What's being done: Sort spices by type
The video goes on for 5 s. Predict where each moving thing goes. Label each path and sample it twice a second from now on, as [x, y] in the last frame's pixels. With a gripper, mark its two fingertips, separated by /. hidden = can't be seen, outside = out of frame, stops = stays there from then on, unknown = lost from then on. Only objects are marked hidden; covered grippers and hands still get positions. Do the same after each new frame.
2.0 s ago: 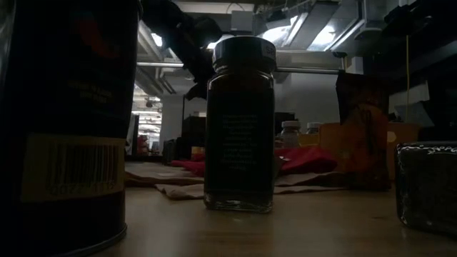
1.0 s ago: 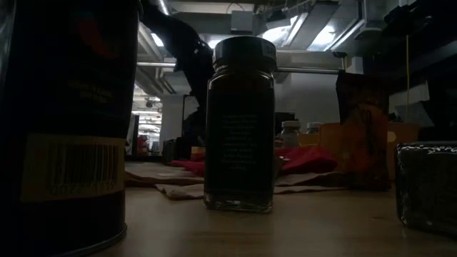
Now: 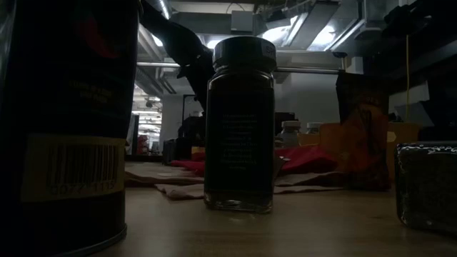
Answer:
orange plastic bin: [360, 151] [360, 151] [360, 151] [360, 151] [360, 151] [356, 151] stops
left gripper: [228, 134]/[220, 134] [241, 109]/[233, 110] [246, 89]/[236, 91] [236, 91]/[228, 93] [227, 93]/[220, 95] [225, 96]/[217, 98] stops
right gripper: [381, 34]/[387, 37] [381, 31]/[387, 34] [326, 59]/[336, 61] [298, 95]/[305, 97] [270, 129]/[277, 132] [267, 138]/[275, 140] [267, 145]/[276, 147] [268, 147]/[274, 148] [265, 132]/[271, 134] [261, 100]/[267, 103] [253, 106]/[258, 108]

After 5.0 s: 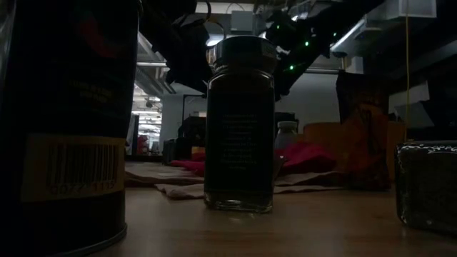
left gripper: [223, 99]/[216, 100] [224, 99]/[217, 100] [224, 99]/[217, 100] [223, 92]/[213, 97] [207, 73]/[198, 82] [184, 52]/[176, 64] outside outside outside outside outside
right gripper: [253, 106]/[258, 108] [250, 124]/[256, 126] [250, 130]/[256, 132] [250, 130]/[256, 132] [250, 130]/[256, 132] [250, 126]/[258, 128] [251, 103]/[261, 106] [257, 79]/[265, 81] [262, 63]/[270, 64] [266, 54]/[273, 55] [276, 39]/[281, 40]

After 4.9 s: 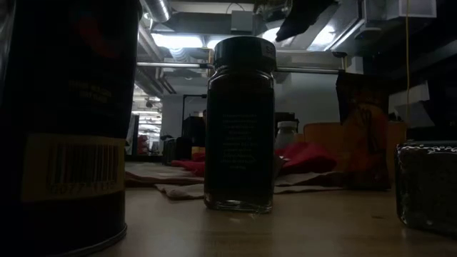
left gripper: outside outside [224, 87]/[208, 97] [225, 100]/[210, 108] [225, 117]/[212, 121] [227, 129]/[216, 130] [231, 125]/[221, 126] [229, 127]/[220, 128] stops
right gripper: [275, 40]/[280, 41] [281, 33]/[286, 35] [287, 27]/[292, 28] stops

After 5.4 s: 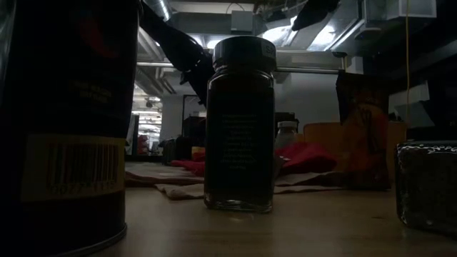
orange and black snack bag: [364, 131] [364, 131] [364, 131] [364, 131] [364, 131] [364, 131] [364, 131] [362, 125] [358, 113] [354, 102] [347, 104]
left gripper: [228, 128]/[221, 129] [228, 128]/[221, 129] [228, 128]/[221, 129] [234, 116]/[225, 118] [238, 105]/[227, 107] [240, 95]/[228, 97] [242, 86]/[230, 88] [244, 79]/[231, 81] [247, 73]/[234, 75] [250, 68]/[236, 69] [252, 66]/[238, 68]
right gripper: [291, 29]/[296, 31] [291, 29]/[296, 31] [296, 39]/[308, 38] [297, 61]/[316, 59] [305, 75]/[327, 74] [322, 79]/[342, 78] [339, 82]/[358, 83] [346, 77]/[362, 79] [346, 68]/[360, 70] [346, 59]/[357, 61] [341, 69]/[350, 70]

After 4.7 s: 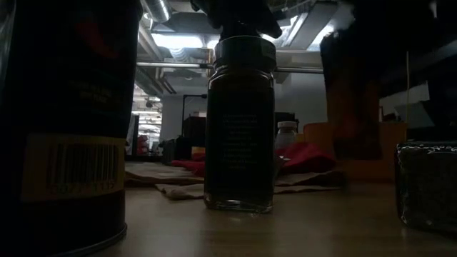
orange and black snack bag: [353, 97] [343, 109] [333, 121] [323, 133] [326, 140] [328, 141] stops
left gripper: [251, 66]/[237, 67] [253, 67]/[238, 68] [254, 68]/[239, 69] [254, 69]/[240, 70] [254, 69]/[240, 70] [252, 74]/[237, 75] [243, 98]/[226, 99] [234, 130]/[215, 131] [233, 147]/[213, 147] [234, 153]/[216, 153] [233, 154]/[220, 153]
right gripper: [346, 56]/[356, 57] [338, 77]/[347, 79] [331, 99]/[338, 100] [324, 117]/[330, 119] [331, 127]/[337, 128] [332, 127]/[340, 128] [330, 117]/[340, 119] [322, 90]/[327, 91] [310, 57]/[314, 59] [314, 45]/[318, 46] [321, 34]/[326, 36]

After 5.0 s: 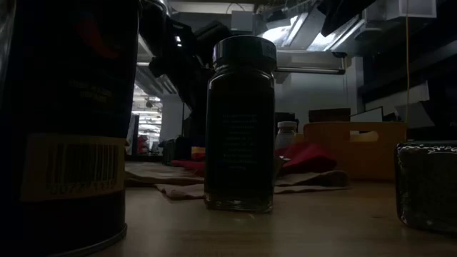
clear spice pouch: [256, 164] [259, 164] [261, 164] [266, 163] stops
left gripper: [233, 154]/[220, 153] [235, 154]/[225, 153] [238, 153]/[230, 153] [241, 153]/[234, 153] [241, 153]/[234, 153] [241, 153]/[234, 153] [241, 153]/[234, 153] [240, 153]/[233, 153] [238, 153]/[231, 153] stops
right gripper: [321, 34]/[326, 36] [321, 39]/[325, 41] [321, 44]/[325, 46] [318, 43]/[327, 46] [306, 45]/[328, 47] [291, 90]/[300, 98] [274, 110]/[284, 119] [261, 128]/[271, 136] [258, 133]/[268, 141] [256, 140]/[264, 145] [256, 138]/[263, 143]

